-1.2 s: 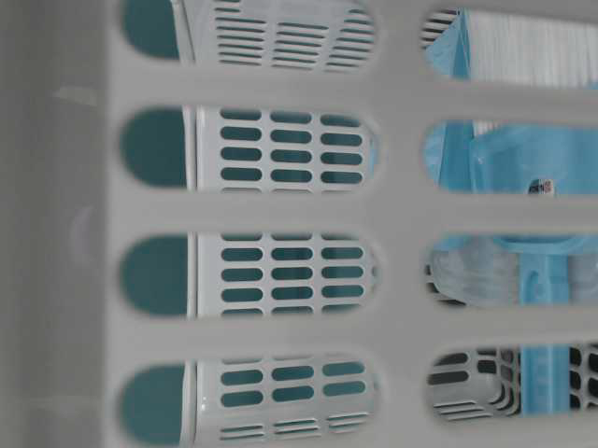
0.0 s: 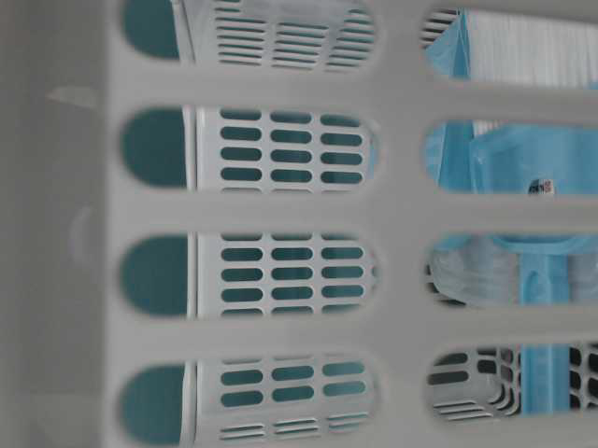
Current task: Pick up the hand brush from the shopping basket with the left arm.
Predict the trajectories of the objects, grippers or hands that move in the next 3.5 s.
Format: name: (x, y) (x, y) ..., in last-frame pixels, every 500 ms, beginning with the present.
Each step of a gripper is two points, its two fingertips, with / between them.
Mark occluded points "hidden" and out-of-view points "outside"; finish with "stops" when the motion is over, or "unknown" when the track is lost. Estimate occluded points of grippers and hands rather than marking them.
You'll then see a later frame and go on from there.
blue hand brush with white bristles: (540, 187) (540, 187) (540, 187) (540, 187) (489, 181) (355, 167) hidden hidden
black robot gripper: outside outside (469, 329)/(469, 368) (594, 368)/(590, 392) (546, 345)/(544, 373) (417, 313)/(413, 343) outside outside

